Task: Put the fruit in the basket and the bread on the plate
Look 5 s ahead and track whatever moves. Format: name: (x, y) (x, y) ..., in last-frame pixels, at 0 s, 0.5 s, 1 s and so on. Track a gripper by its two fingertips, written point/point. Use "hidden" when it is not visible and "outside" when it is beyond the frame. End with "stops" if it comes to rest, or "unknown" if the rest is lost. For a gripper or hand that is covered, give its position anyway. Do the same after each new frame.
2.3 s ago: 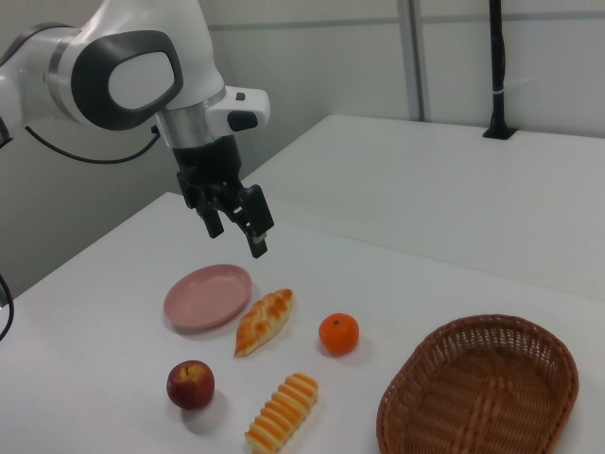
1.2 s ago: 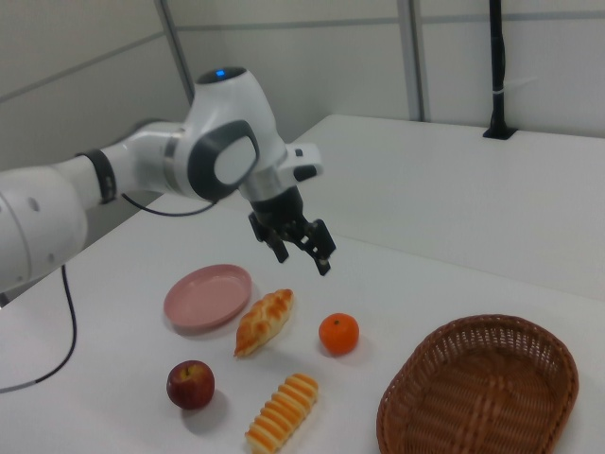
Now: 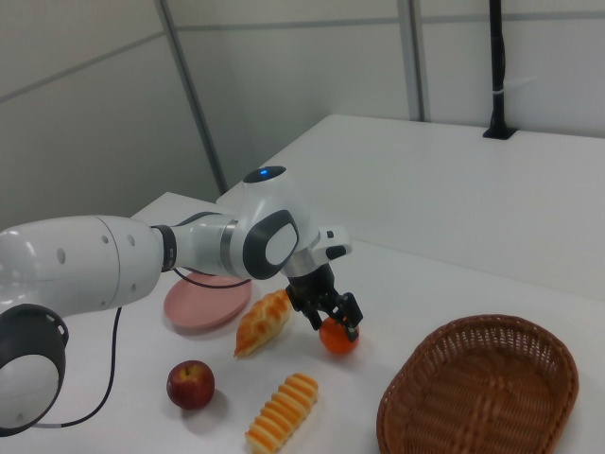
orange: (338, 334) (349, 328) (404, 335) (472, 346) (462, 363) (454, 377) (445, 389) (439, 399) stops
ridged bread roll: (283, 412) (283, 412) (283, 412) (283, 412) (283, 412) (283, 412) (283, 412) (283, 413) (286, 415) (290, 417) (258, 376)
gripper: (353, 339)/(320, 329) (355, 340)/(327, 332) (384, 300)/(356, 286) (479, 358)/(446, 337) (481, 364)/(445, 341) (448, 332)/(410, 308) (357, 370)/(319, 349) (318, 408)/(279, 387) (305, 410)/(265, 396) (313, 423)/(281, 412) (294, 389)/(283, 384)

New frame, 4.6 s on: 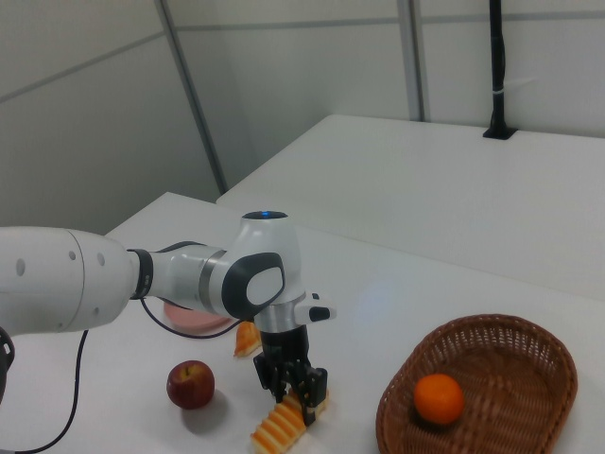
ridged bread roll: (290, 417) (250, 364) (209, 311) (201, 300) stops
red apple: (191, 385) (191, 385) (191, 385) (191, 385) (191, 385) (191, 385) (191, 385) (191, 385) (191, 385) (191, 385) (212, 366)
gripper: (311, 423)/(284, 413) (281, 365)/(270, 360) (216, 294)/(212, 293) (198, 288)/(194, 286) (212, 292)/(197, 287) (212, 277)/(189, 266) (212, 306)/(181, 300) (255, 352)/(216, 336) (224, 367)/(186, 355) (213, 374)/(178, 366) (201, 386)/(167, 380)

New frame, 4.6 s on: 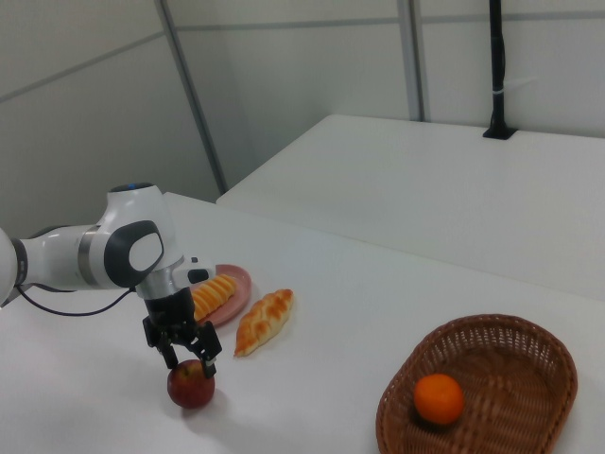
red apple: (191, 385) (218, 361) (245, 336) (300, 329) (389, 344) (479, 359) (482, 367) (484, 374) stops
gripper: (211, 375)/(176, 367) (203, 389)/(168, 384) (223, 384)/(193, 377) (323, 319)/(294, 301) (441, 329)/(408, 304) (494, 380)/(457, 353) (481, 340)/(440, 314) (333, 281)/(302, 264) (271, 313)/(241, 300) (274, 339)/(245, 327) (270, 326)/(255, 320)

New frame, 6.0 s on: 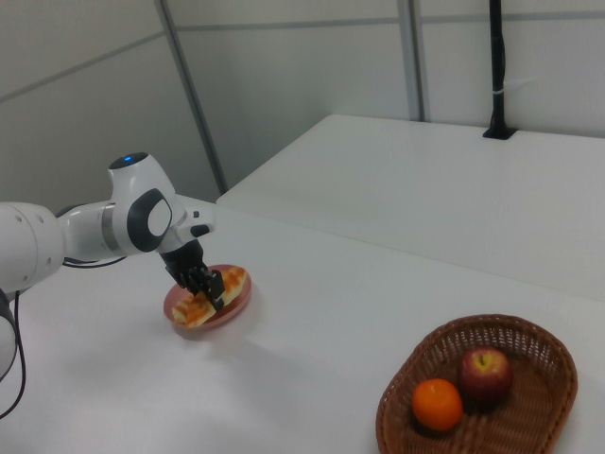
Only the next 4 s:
gripper: (219, 307)/(205, 302) (225, 300)/(197, 291) (231, 260)/(204, 247) (263, 275)/(228, 248) (260, 284)/(224, 262) (274, 286)/(238, 266) (276, 285)/(241, 264) (277, 280)/(242, 258) unknown

